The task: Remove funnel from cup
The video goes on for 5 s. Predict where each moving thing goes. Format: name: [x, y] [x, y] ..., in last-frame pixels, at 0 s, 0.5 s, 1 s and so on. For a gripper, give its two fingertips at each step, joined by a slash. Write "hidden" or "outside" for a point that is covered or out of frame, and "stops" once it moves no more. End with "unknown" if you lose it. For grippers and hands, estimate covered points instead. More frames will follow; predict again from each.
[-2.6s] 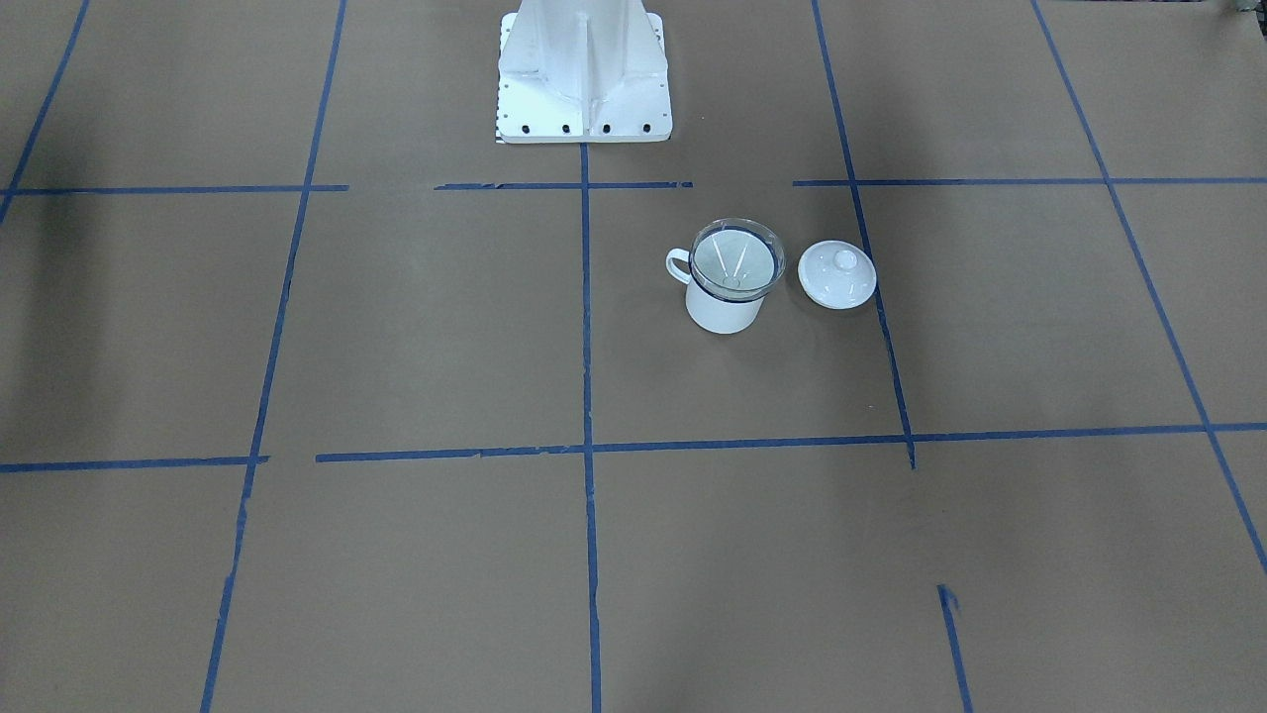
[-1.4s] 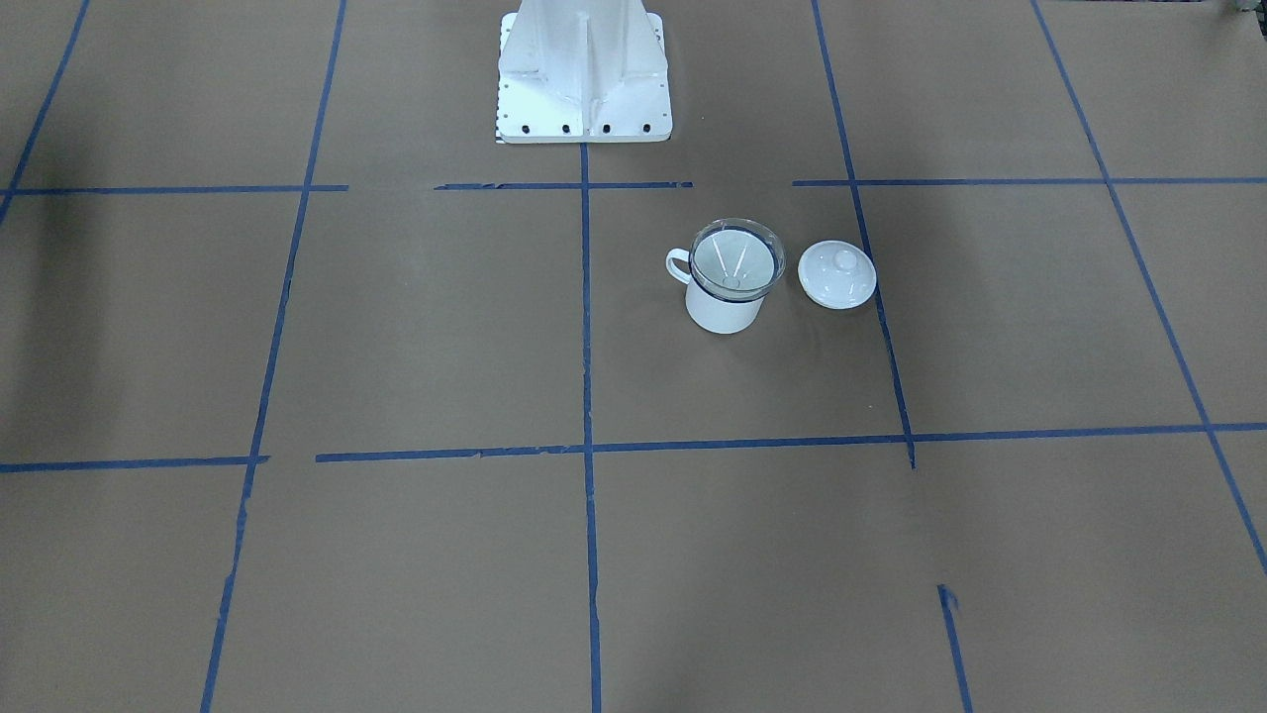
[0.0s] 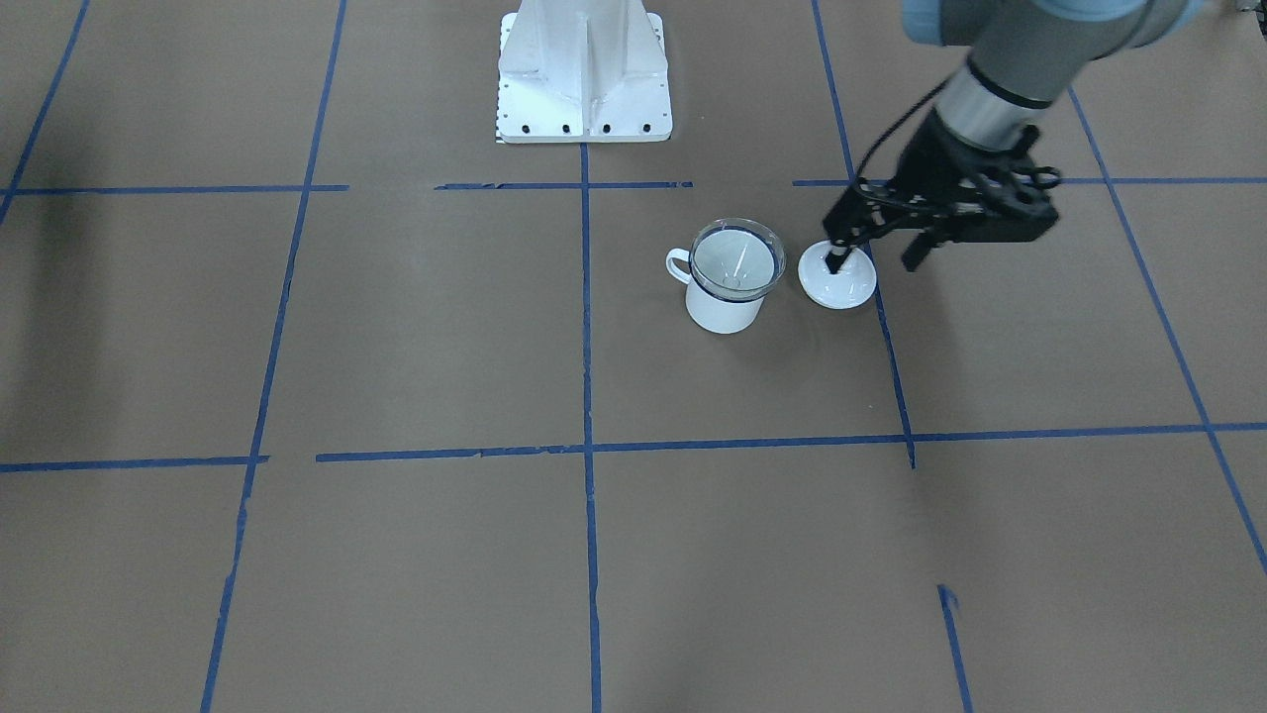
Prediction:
clear plastic funnel: [737, 269] [737, 269] [737, 269] [737, 260] [740, 264] [761, 327] [782, 390] [802, 456] [819, 537] [824, 576] [817, 575]
robot's left gripper: [909, 270]/[838, 271] [760, 233]/[695, 248] [726, 252]/[661, 269] [708, 266]/[680, 274] [698, 251]/[695, 252] [719, 217]/[716, 217] [744, 306]/[741, 307] [794, 472]/[793, 473] [816, 583]/[815, 585] [823, 587]/[820, 595] [836, 544]/[805, 573]

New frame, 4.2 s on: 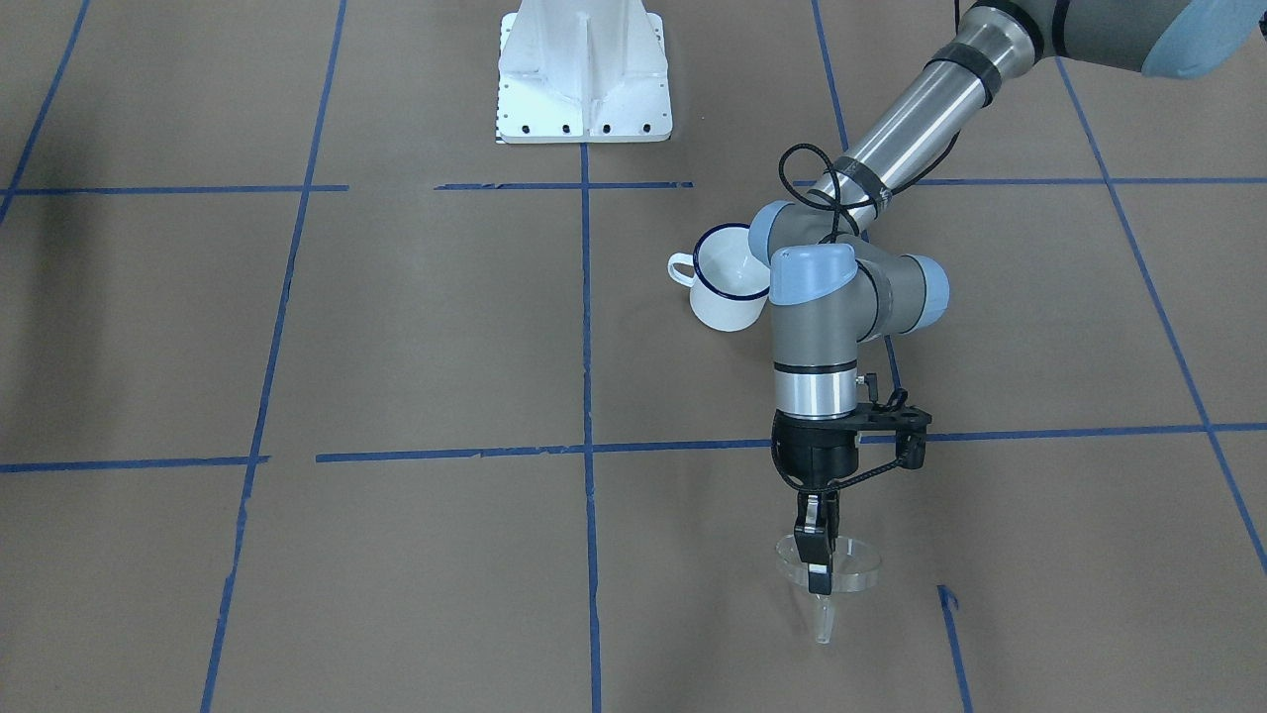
robot's left gripper: [822, 590]/[821, 593] [828, 576]/[814, 599] [842, 496]/[797, 518] [952, 363]/[875, 357] [996, 308]/[917, 297] [934, 278]/[865, 269] [889, 261]/[829, 255] [875, 261]/[825, 256] [871, 267]/[824, 262] stops

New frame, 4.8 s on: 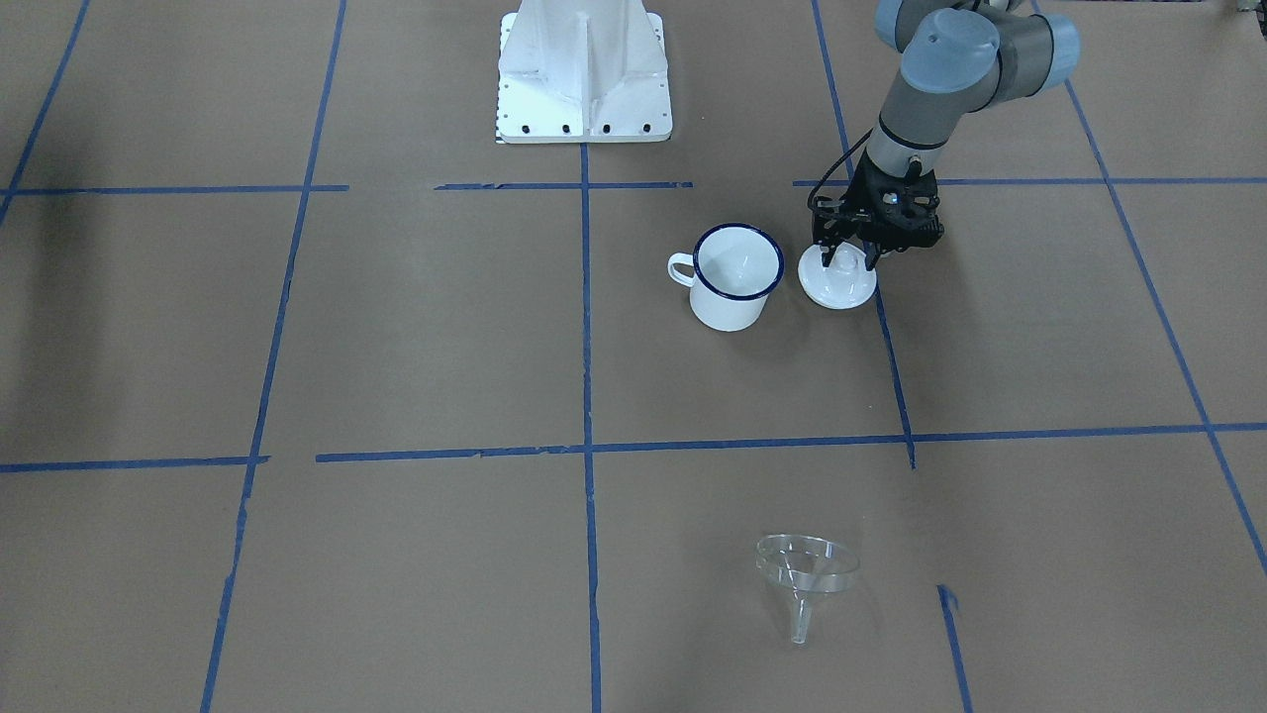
white round lid: [837, 273] [837, 273] [837, 273] [832, 240] [826, 199] [792, 220] [754, 249] [743, 258] stops
robot's left gripper: [867, 269]/[826, 265] [865, 269]/[828, 265] [859, 269]/[833, 267] [859, 255]/[834, 252] [858, 189]/[830, 187] [783, 204]/[754, 202] [763, 243]/[735, 242] stops

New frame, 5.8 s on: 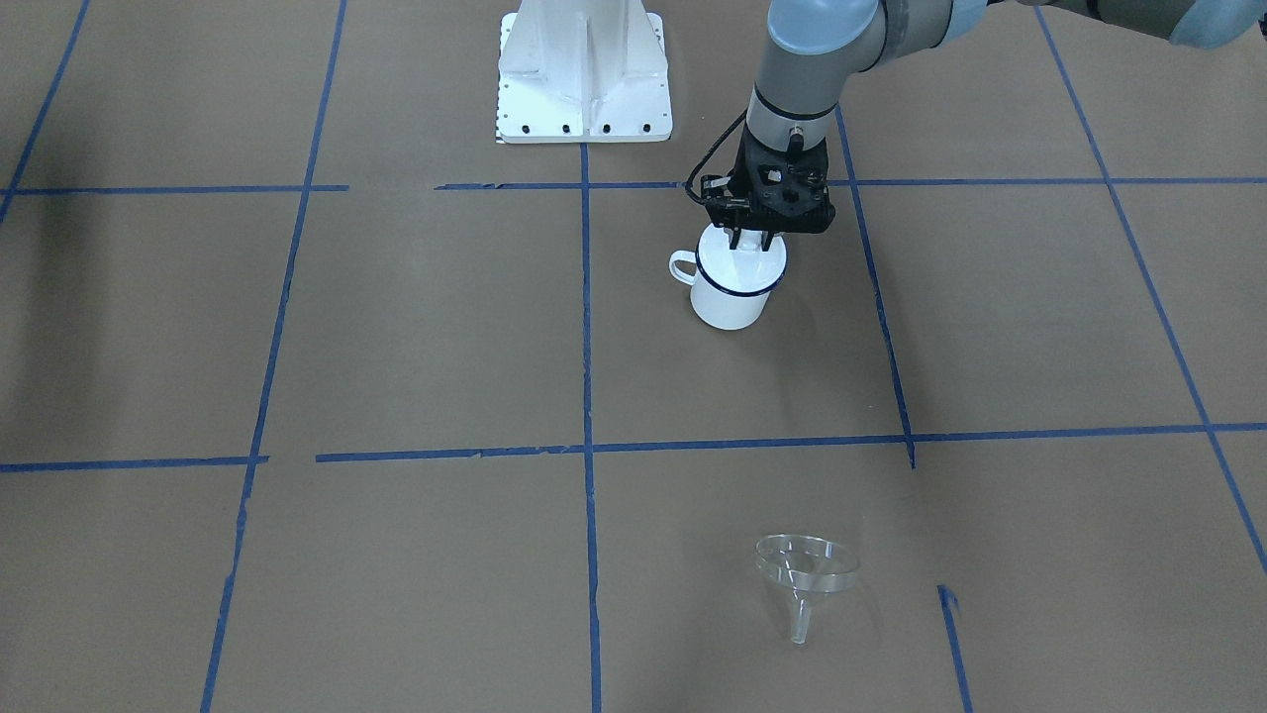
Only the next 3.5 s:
robot's left gripper: [762, 248]/[736, 246] [779, 244]/[721, 240] [820, 250]/[743, 241] [1060, 287]/[970, 268] outside/[1245, 278] outside outside outside

